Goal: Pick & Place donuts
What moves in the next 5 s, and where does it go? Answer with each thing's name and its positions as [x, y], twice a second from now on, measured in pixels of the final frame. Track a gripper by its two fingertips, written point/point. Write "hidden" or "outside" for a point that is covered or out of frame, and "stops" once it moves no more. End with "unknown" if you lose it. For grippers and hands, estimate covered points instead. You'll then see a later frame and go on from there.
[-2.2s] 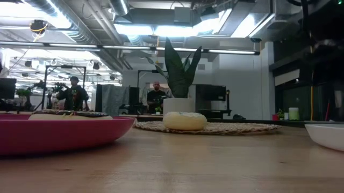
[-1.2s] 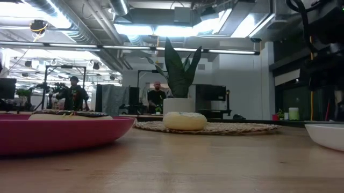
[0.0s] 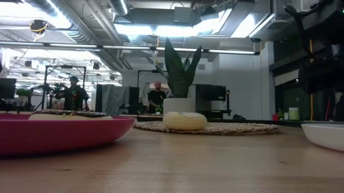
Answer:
robot's left gripper: outside outside outside outside outside outside outside [116, 3]/outside [108, 36]/[118, 32] [111, 72]/[122, 65] [112, 102]/[123, 93]
robot's right gripper: outside outside outside [324, 80]/[322, 89] [278, 33]/[278, 48] [260, 24]/[259, 39] [254, 20]/[255, 35] stops

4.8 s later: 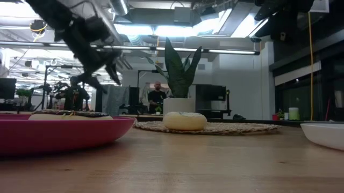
pink frosted donut: [129, 122] [129, 122] [129, 122] [129, 122] [129, 122] [132, 117] [135, 95] [136, 61] [137, 28] hidden hidden
robot's left gripper: [109, 93]/[120, 85] [117, 114]/[128, 105] [121, 121]/[133, 112] [122, 121]/[130, 115] [124, 123]/[128, 120] [128, 120]/[128, 120] [131, 96]/[131, 95] [123, 67]/[123, 67] [130, 33]/[130, 33] [158, 1]/[158, 1] outside

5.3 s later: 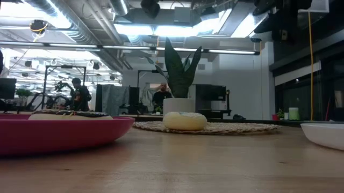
pink frosted donut: hidden hidden hidden hidden hidden hidden hidden hidden [313, 16] [331, 67] [339, 103]
robot's right gripper: [253, 16]/[254, 32] outside outside outside outside outside outside outside [312, 13]/[312, 13] [332, 61]/[332, 61] [341, 93]/[341, 93]

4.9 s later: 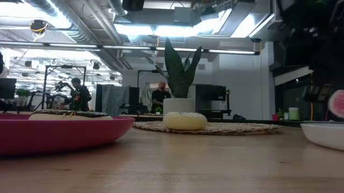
pink frosted donut: [341, 103] [335, 107] [335, 117] [332, 122] [330, 123] [330, 127] stops
robot's right gripper: outside [324, 92]/[324, 92] [332, 106]/[332, 106] [326, 110]/[322, 117] [321, 100]/[315, 113] [317, 82]/[314, 95] [280, 21]/[277, 38] [268, 18]/[265, 34] stops

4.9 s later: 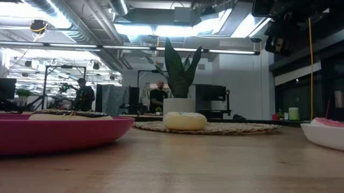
tan donut: hidden hidden hidden hidden hidden hidden hidden hidden hidden [149, 4] [168, 13]
robot's left gripper: outside outside outside outside outside outside outside outside outside [150, 9]/[151, 8] [164, 27]/[165, 26]
robot's right gripper: [268, 18]/[265, 34] [268, 18]/[265, 34] [268, 18]/[265, 34] [268, 18]/[265, 34] [268, 18]/[265, 34] [268, 18]/[265, 34] [268, 18]/[265, 34] [268, 18]/[265, 34] [268, 18]/[265, 34] [268, 18]/[265, 34] [253, 10]/[252, 26]

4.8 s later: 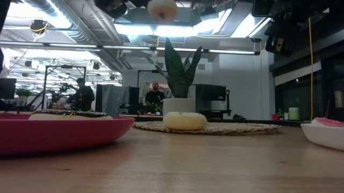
tan donut: [162, 10] [177, 17] [187, 15] [191, 2] [189, 2] [187, 2] [186, 2] [186, 2] [187, 2] [185, 1] [190, 1]
robot's left gripper: [159, 20]/[160, 19] [174, 32]/[175, 31] [188, 18]/[189, 17] [190, 5]/[190, 5] [190, 5]/[190, 5] [184, 9]/[184, 8] [183, 7]/[184, 7] [187, 5]/[188, 4] [185, 7]/[185, 6] [184, 7]/[187, 4] [180, 9]/outside
robot's right gripper: [268, 18]/[265, 33] outside/[227, 13] outside outside outside outside/[194, 5] outside/[194, 6] outside/[190, 7] outside/[189, 7] outside outside

